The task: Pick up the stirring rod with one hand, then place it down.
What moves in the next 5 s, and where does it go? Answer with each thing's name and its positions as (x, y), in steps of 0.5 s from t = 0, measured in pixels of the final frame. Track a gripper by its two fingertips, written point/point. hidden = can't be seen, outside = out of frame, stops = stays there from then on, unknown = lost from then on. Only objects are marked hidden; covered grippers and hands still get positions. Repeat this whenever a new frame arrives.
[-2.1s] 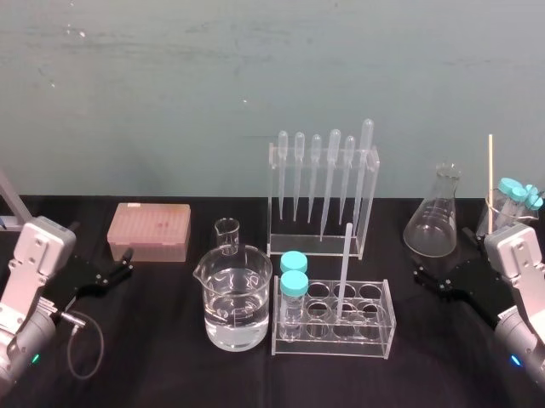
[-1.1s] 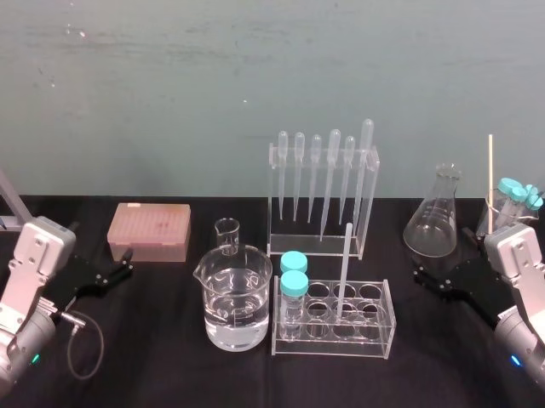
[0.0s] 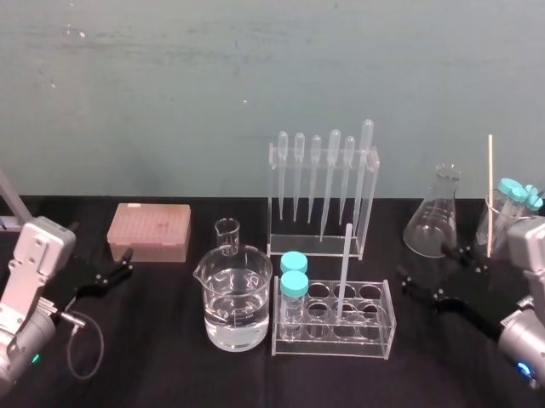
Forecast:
translucent white stirring rod: (344, 273) (344, 273) (344, 273) (344, 273) (344, 273) (344, 273) (344, 272) (347, 264) (360, 225) (384, 178) (386, 179)
robot's right gripper: (397, 267)/(440, 245) (365, 302)/(398, 268) (328, 272)/(362, 236) (309, 262)/(342, 231) (309, 260)/(341, 230) (317, 253)/(334, 236) (327, 248)/(330, 245) (329, 244)/(332, 241) (347, 191)/(350, 188) (374, 140)/(377, 137) (374, 145)/(377, 142)

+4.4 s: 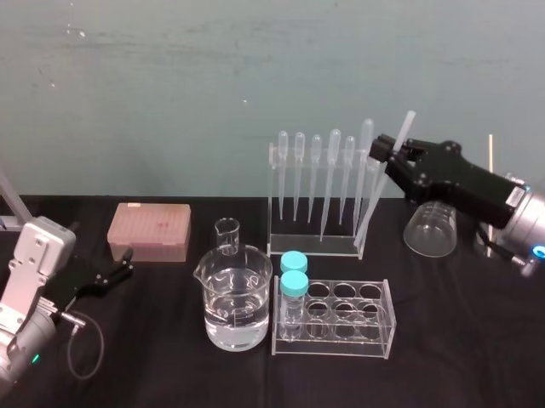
translucent white stirring rod: (384, 178) (386, 178) (385, 181) (381, 184) (382, 187) (383, 188) (383, 189) (383, 190) (380, 198) (371, 224) (358, 228)
robot's right gripper: (372, 143)/(375, 140) (373, 144)/(376, 141) (372, 147)/(375, 144) (367, 151)/(370, 148) (368, 154)/(371, 152) (369, 155)/(372, 152) (370, 156)/(373, 153) (368, 157)/(371, 154) (367, 159)/(370, 156) (355, 196)/(358, 193) (344, 195)/(347, 192)

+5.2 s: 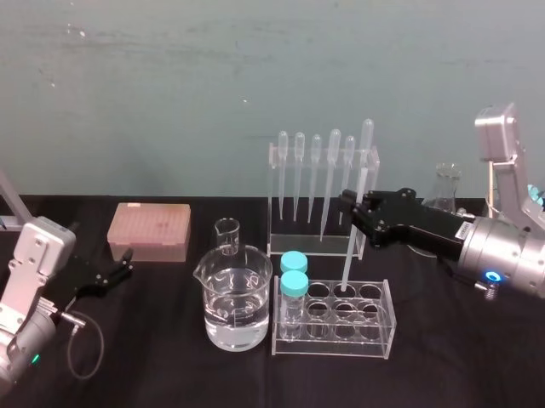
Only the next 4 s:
translucent white stirring rod: (353, 229) (347, 240) (345, 259) (344, 263) (341, 264) (337, 265) (333, 267) stops
robot's right gripper: (339, 198)/(342, 196) (331, 212)/(333, 209) (328, 231)/(330, 228) (326, 236)/(328, 233) (326, 235)/(328, 233) (316, 240)/(331, 225) (310, 247)/(338, 219) (334, 270)/(362, 239) (414, 247)/(456, 230)

